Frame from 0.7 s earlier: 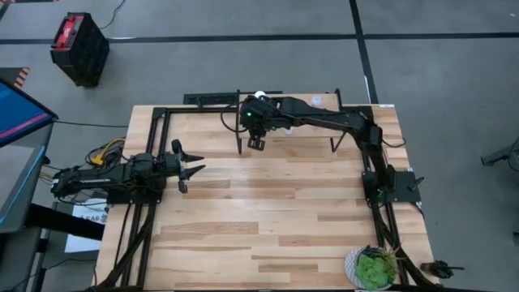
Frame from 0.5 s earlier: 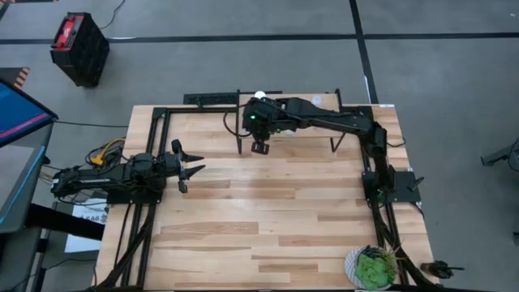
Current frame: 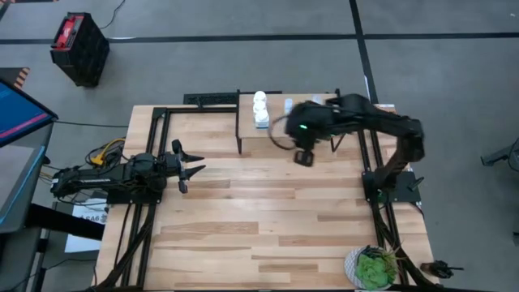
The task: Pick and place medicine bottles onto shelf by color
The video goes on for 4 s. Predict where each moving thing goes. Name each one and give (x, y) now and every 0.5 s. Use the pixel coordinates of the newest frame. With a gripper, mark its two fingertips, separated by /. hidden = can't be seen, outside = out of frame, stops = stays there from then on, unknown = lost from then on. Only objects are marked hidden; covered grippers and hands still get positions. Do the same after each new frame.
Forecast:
robot's right gripper: (290, 141)/(292, 135) (324, 174)/(324, 168) (327, 173)/(327, 168) (324, 170)/(325, 165) stops

